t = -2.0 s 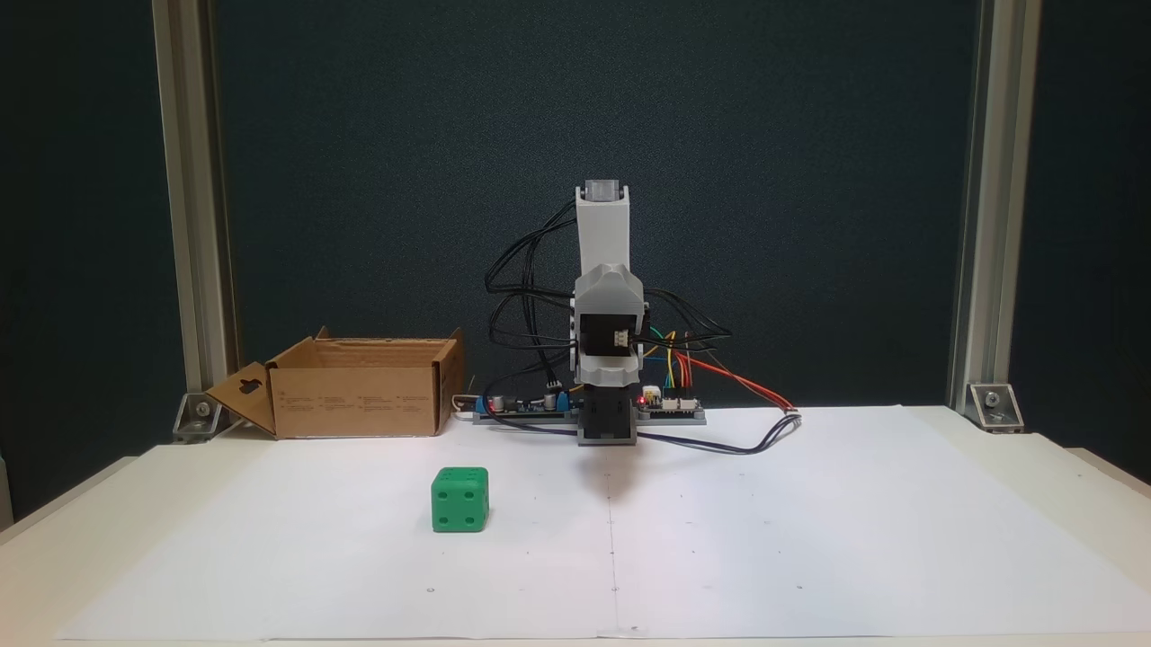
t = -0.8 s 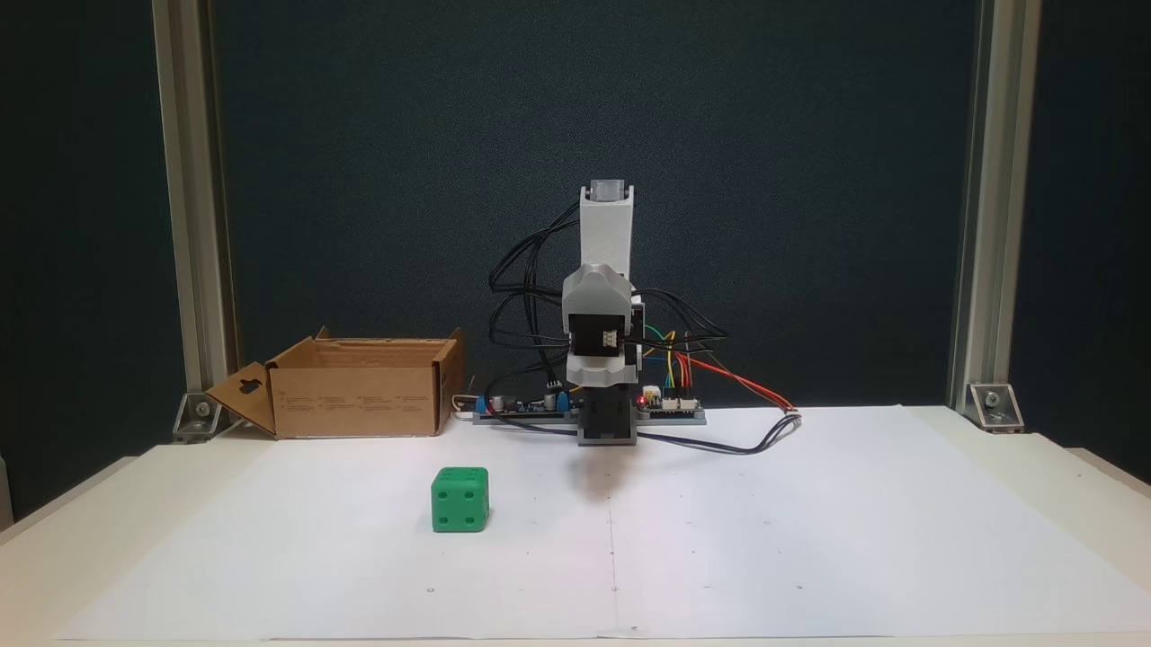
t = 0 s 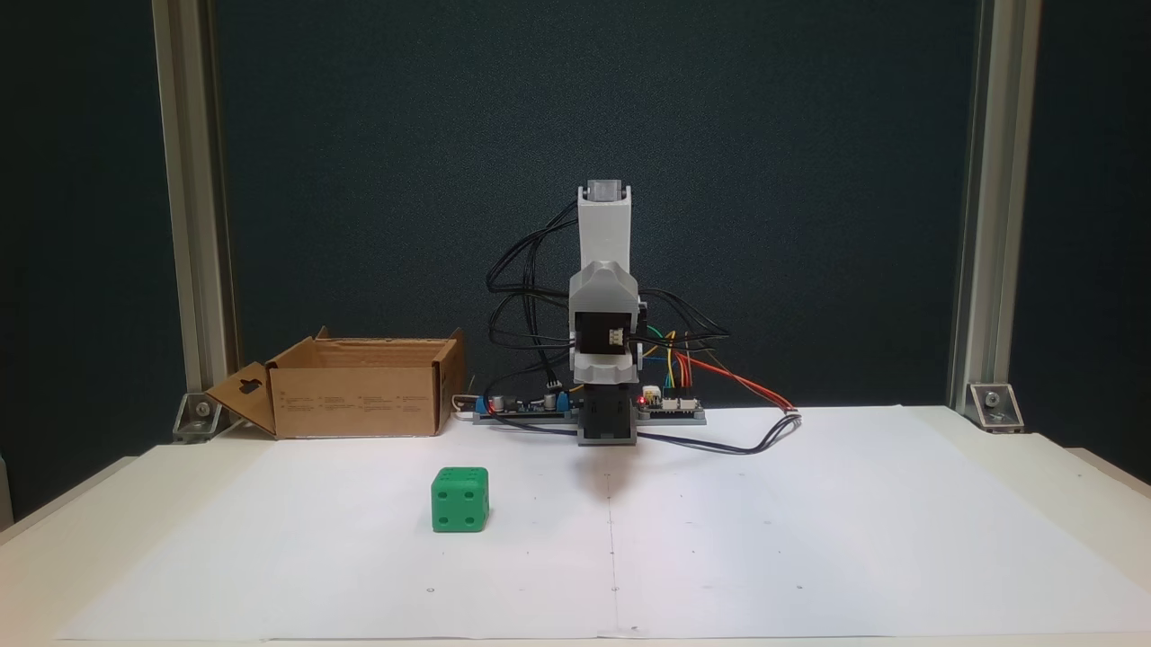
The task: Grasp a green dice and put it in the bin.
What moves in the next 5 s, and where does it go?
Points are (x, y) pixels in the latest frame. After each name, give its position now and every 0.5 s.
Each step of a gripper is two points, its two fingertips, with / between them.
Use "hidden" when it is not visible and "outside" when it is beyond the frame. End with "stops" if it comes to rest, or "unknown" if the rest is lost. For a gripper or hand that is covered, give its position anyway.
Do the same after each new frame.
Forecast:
gripper: (612, 267)/(613, 346) (615, 317)/(616, 389) (613, 379)/(613, 406) (540, 363)/(564, 354) (485, 321)/(524, 323) (436, 343)/(473, 340) (423, 357)/(454, 354) (422, 378)/(448, 369) (438, 400)/(459, 384) (435, 454)/(455, 428) (443, 504)/(462, 474)

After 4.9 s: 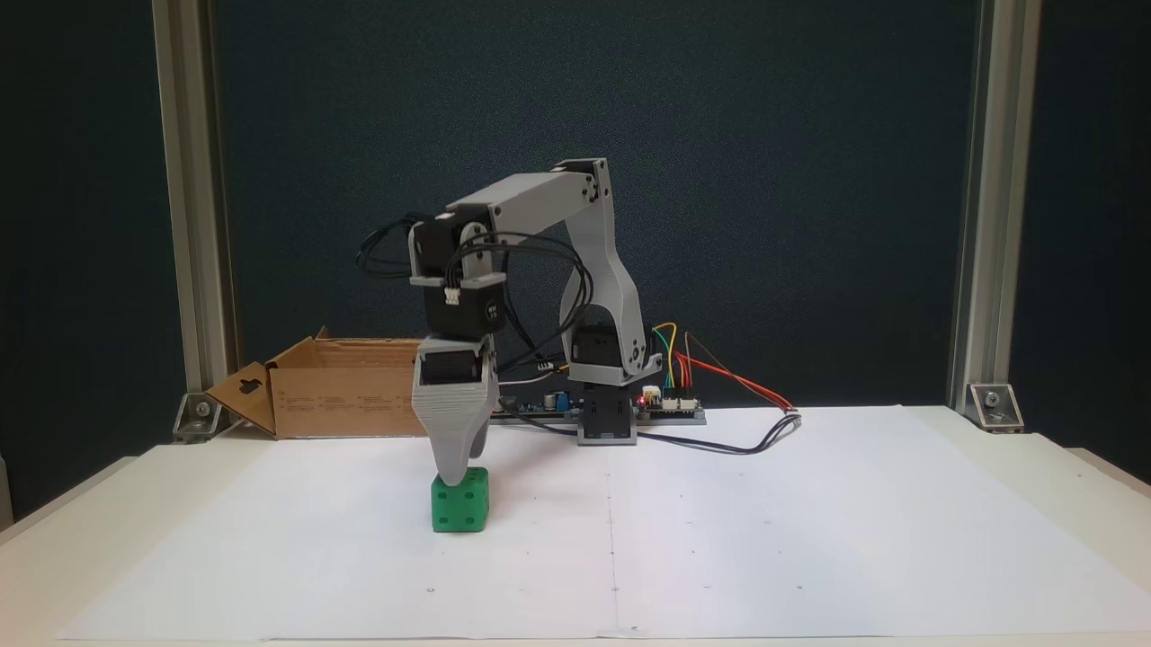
green dice: (460, 500) (460, 500) (460, 500) (460, 500) (460, 500) (460, 500) (459, 500) (459, 498) (462, 317) (403, 277) (383, 295)
gripper: (448, 502)/(466, 471) (441, 507)/(460, 477) (444, 510)/(464, 480) (433, 511)/(459, 483) (447, 519)/(469, 488) (439, 544)/(462, 512) (451, 552)/(464, 531) (452, 545)/(462, 529) (440, 352)/(456, 352) (360, 294)/(393, 300) (360, 324)/(388, 326)

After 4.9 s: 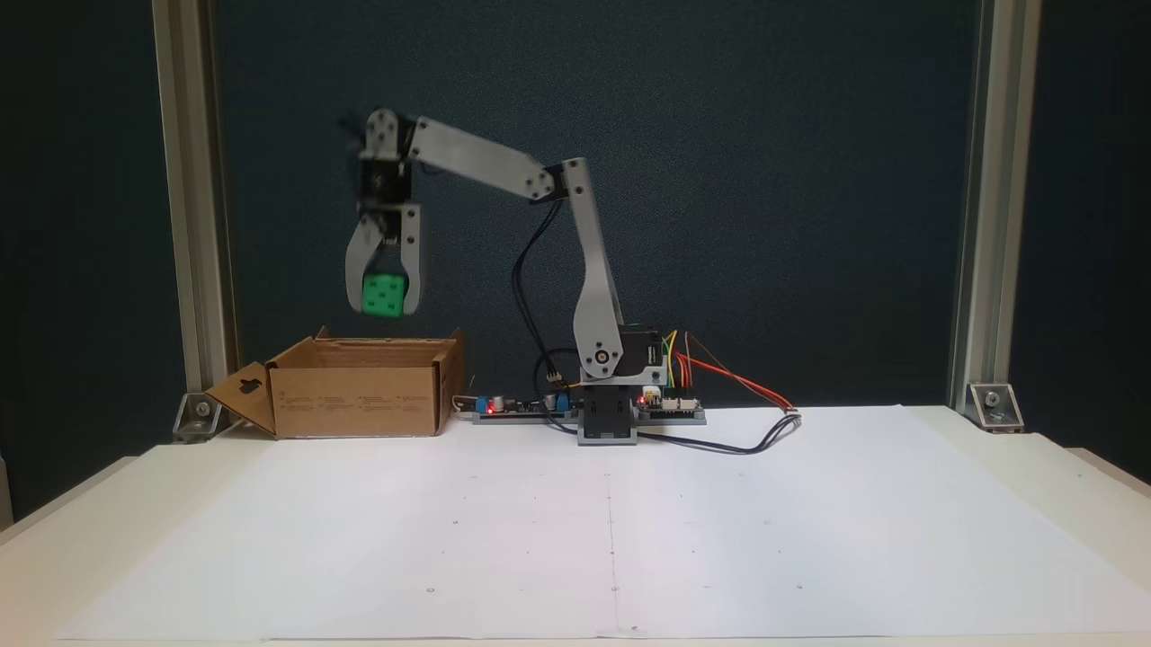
gripper: (356, 308)/(384, 311) (342, 349)/(387, 348) (221, 277)/(279, 308) (330, 177)/(376, 242) (615, 301)/(607, 342) (614, 332)/(606, 390) (614, 279)/(606, 359) (626, 257)/(618, 339) (611, 293)/(604, 371) (611, 279)/(604, 358) (611, 279)/(604, 358)

